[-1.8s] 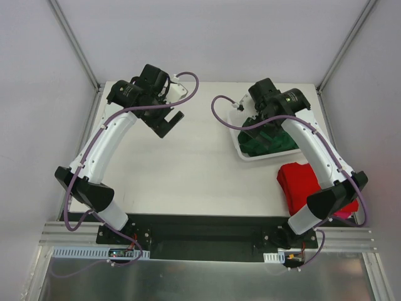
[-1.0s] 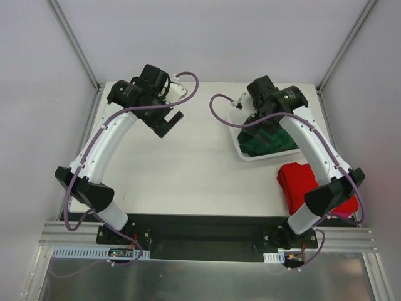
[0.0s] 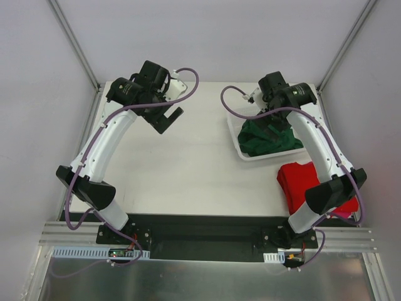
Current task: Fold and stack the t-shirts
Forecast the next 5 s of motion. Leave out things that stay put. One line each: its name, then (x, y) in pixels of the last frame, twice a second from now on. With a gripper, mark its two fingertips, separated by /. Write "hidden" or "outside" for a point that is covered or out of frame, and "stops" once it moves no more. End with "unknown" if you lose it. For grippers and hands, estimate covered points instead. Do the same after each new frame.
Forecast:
robot's left gripper: (146, 109)/(164, 128) (139, 111)/(157, 130) (134, 105)/(153, 124) (136, 105)/(154, 124) (136, 104)/(154, 123) (136, 104)/(154, 123) (139, 105)/(156, 124) (139, 104)/(156, 123) (116, 98)/(138, 112) (108, 98)/(132, 110) (109, 100)/(133, 112)
robot's right gripper: (277, 137)/(295, 119) (286, 132)/(304, 115) (287, 127)/(308, 111) (287, 120)/(308, 104) (278, 117)/(298, 100) (294, 121)/(314, 105) (325, 122)/(349, 111) (336, 123)/(363, 114) (331, 120)/(357, 111) (327, 120)/(353, 110) (324, 120)/(350, 110)

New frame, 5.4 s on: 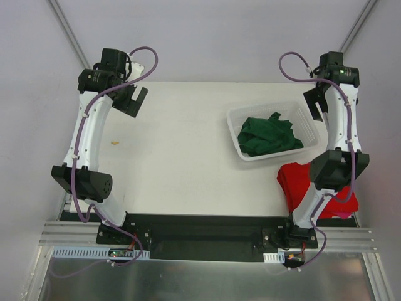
green t-shirt: (268, 135) (268, 135) (268, 135) (268, 135) (268, 135) (268, 135) (268, 135) (271, 134) (273, 129) (275, 121) (283, 110)
white plastic basket: (273, 130) (273, 130) (273, 130) (273, 130) (273, 130) (273, 130) (273, 130) (275, 128) (278, 123) (280, 116) (285, 106)
robot's left gripper: (109, 102)/(133, 113) (141, 110)/(158, 128) (129, 109)/(148, 124) (115, 111)/(137, 126) (111, 116)/(134, 131) (113, 114)/(135, 129) (114, 110)/(136, 125) (113, 111)/(135, 126) (120, 109)/(140, 125) (121, 108)/(141, 124) (126, 110)/(146, 126)
robot's right gripper: (323, 119)/(348, 110) (293, 120)/(312, 104) (280, 127)/(296, 118) (292, 125)/(310, 119) (309, 136)/(327, 131) (308, 125)/(326, 120) (297, 125)/(312, 120) (302, 124)/(316, 119) (307, 119)/(310, 119) (311, 111)/(315, 110) (324, 102)/(328, 101)

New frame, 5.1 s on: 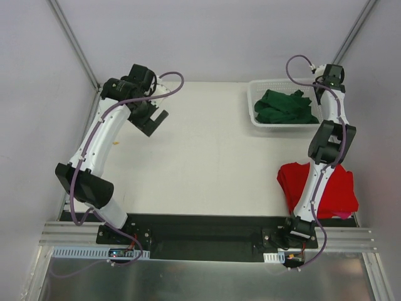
green t-shirt: (285, 108) (290, 104) (292, 103) (292, 103) (292, 103) (290, 99) (289, 94) (289, 92) stops
white plastic basket: (286, 104) (295, 102) (298, 102) (298, 102) (298, 102) (296, 98) (295, 93) (296, 91) stops
robot's left gripper: (130, 117)/(149, 133) (142, 115)/(159, 133) (148, 115)/(165, 132) (150, 118)/(166, 135) (148, 119)/(165, 137) (149, 116)/(166, 134) (150, 115)/(167, 133) stops
robot's right gripper: (325, 102)/(330, 100) (322, 110)/(342, 103) (322, 102)/(345, 94) (295, 134)/(304, 118) (300, 135)/(300, 116) (299, 117)/(299, 116) (300, 114)/(300, 112) (301, 110)/(301, 109) (302, 111)/(303, 109) (304, 110)/(304, 108) (304, 120)/(308, 102)

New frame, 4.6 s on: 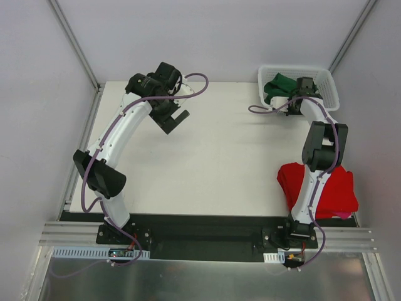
green t-shirt: (292, 91) (293, 92) (293, 92) (293, 92) (293, 92) (293, 92) (293, 92) (293, 92) (293, 92) (293, 90) (306, 61)
robot's left gripper: (152, 113)/(168, 131) (152, 113)/(168, 131) (154, 113)/(170, 131) (154, 112)/(170, 131) (157, 113)/(172, 132) (158, 112)/(173, 131) (158, 112)/(173, 131) (161, 113)/(175, 132) (161, 113)/(175, 132) (162, 113)/(176, 132) (162, 107)/(176, 127)
robot's right gripper: (304, 110)/(304, 108) (303, 115)/(308, 96) (291, 86)/(301, 74) (283, 97)/(295, 89) (283, 86)/(298, 77) (283, 80)/(299, 72) (277, 90)/(291, 82) (278, 89)/(292, 81) (289, 80)/(290, 80) (298, 71)/(298, 71) outside

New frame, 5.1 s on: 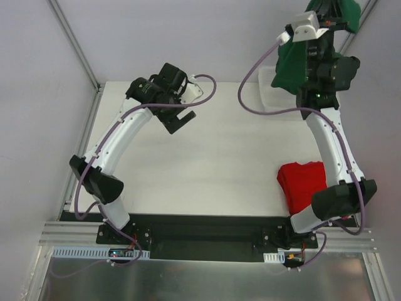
green t-shirt: (311, 50) (225, 112) (223, 149) (214, 154) (219, 133) (227, 109) (231, 126) (233, 155) stops
robot's left gripper: (160, 108)/(174, 128) (142, 133)/(156, 154) (131, 134)/(148, 154) (115, 129)/(134, 146) (111, 129)/(131, 145) (117, 124)/(137, 140) (119, 121)/(139, 138) (100, 124)/(124, 136) (119, 94)/(143, 108) (159, 102)/(177, 111) (153, 101)/(172, 110)
robot's right gripper: outside (261, 27)/(261, 27) (240, 68)/(240, 68) (202, 92)/(202, 92) (240, 15)/(245, 10) (260, 77)/(270, 56) (242, 89)/(248, 73) (198, 93)/(198, 93) (243, 108)/(251, 95) (239, 117)/(245, 109) (228, 114)/(235, 107)

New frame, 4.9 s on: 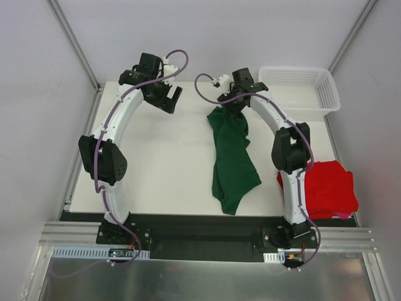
green t-shirt: (233, 157) (233, 157) (233, 157) (231, 150) (223, 95) (231, 106) (230, 83) (229, 79) (229, 113) (228, 109) (227, 97)
robot's left gripper: (155, 102)/(173, 111) (147, 99)/(167, 110) (146, 100)/(166, 110) (146, 100)/(165, 111) (150, 101)/(169, 112) (157, 104)/(176, 114) (162, 105)/(181, 117) (158, 110)/(176, 122) (162, 82)/(182, 88) (180, 109)/(189, 104) (194, 107)/(200, 101)
robot's right gripper: (229, 114)/(236, 107) (227, 118)/(234, 111) (227, 120)/(227, 120) (224, 101)/(224, 101) (245, 37)/(245, 37) (235, 50)/(235, 50) (234, 23)/(234, 23) (232, 23)/(232, 23) (234, 40)/(234, 40) (227, 38)/(227, 38) (228, 18)/(228, 18)

